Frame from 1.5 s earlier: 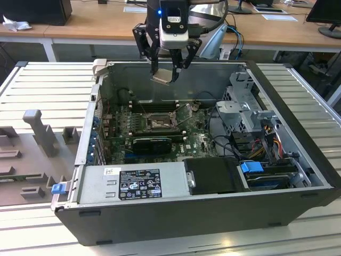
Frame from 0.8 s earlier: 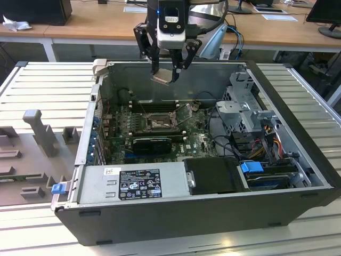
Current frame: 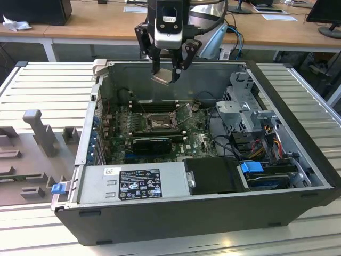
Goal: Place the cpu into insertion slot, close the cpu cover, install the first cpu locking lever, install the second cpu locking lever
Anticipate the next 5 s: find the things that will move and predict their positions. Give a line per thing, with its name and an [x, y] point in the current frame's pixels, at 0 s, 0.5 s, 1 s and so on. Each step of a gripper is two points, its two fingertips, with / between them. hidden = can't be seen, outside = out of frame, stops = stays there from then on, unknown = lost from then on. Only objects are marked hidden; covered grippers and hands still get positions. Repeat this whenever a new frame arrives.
gripper: [174, 81]/[158, 74] [174, 81]/[158, 74] [174, 82]/[159, 74] [174, 82]/[159, 74] [174, 82]/[160, 74] [174, 83]/[161, 74] [174, 83]/[162, 74] [174, 84]/[163, 74] [174, 84]/[164, 74] stops

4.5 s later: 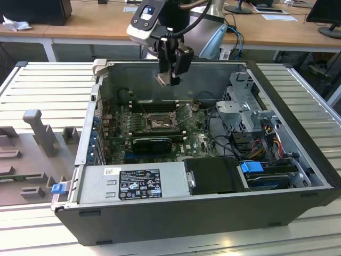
silver square CPU: [167, 79] [168, 80] [168, 81] [169, 82] [169, 84] [169, 86] [169, 90] [169, 94] [168, 97] [168, 100] [167, 102]
gripper: [174, 85]/[165, 74] [174, 86]/[165, 75] [173, 88]/[165, 77] [173, 89]/[166, 78] [172, 91]/[168, 79] [171, 94]/[169, 82] [171, 97]/[168, 86] [170, 102]/[168, 90] [170, 105]/[168, 94] [169, 107]/[167, 96] [169, 109]/[167, 98]

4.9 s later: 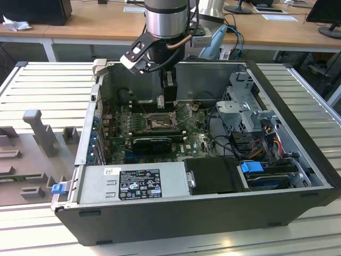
silver square CPU: [167, 102] [166, 103] [164, 105] [162, 106] [160, 108] [160, 110] [160, 112] [160, 114] [160, 116] [161, 119] [161, 120]
gripper: [169, 109]/[167, 97] [168, 111]/[166, 100] [167, 114]/[166, 102] [165, 115]/[163, 103] [161, 116]/[160, 104] [160, 117]/[159, 106] [161, 119]/[159, 107] [161, 121]/[159, 110] [161, 123]/[160, 112] [161, 126]/[160, 115] [162, 127]/[160, 116]

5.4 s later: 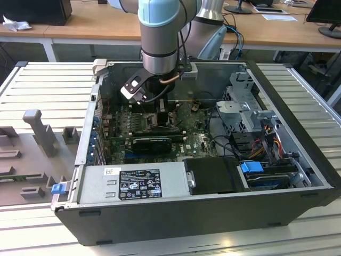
gripper: [162, 127]/[160, 116] [161, 127]/[160, 116] [161, 127]/[160, 116] [161, 127]/[160, 117] [161, 128]/[160, 117] [161, 128]/[160, 117] [161, 128]/[160, 117] [162, 127]/[160, 115] [162, 124]/[160, 111] [161, 120]/[161, 115] [161, 118]/[161, 118]

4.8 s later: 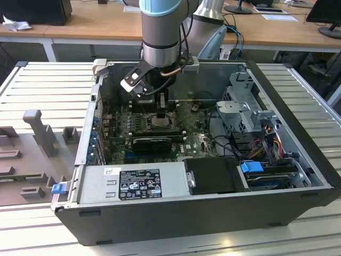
gripper: [161, 119]/[161, 117] [161, 117]/[161, 117] [161, 116]/[161, 116] [161, 114]/[161, 114] [164, 114]/[164, 113] [165, 112]/[165, 112] [166, 109]/[166, 108] [171, 108]/[171, 108] [172, 106]/[172, 106] [179, 106]/[179, 106] [184, 106]/[184, 106]

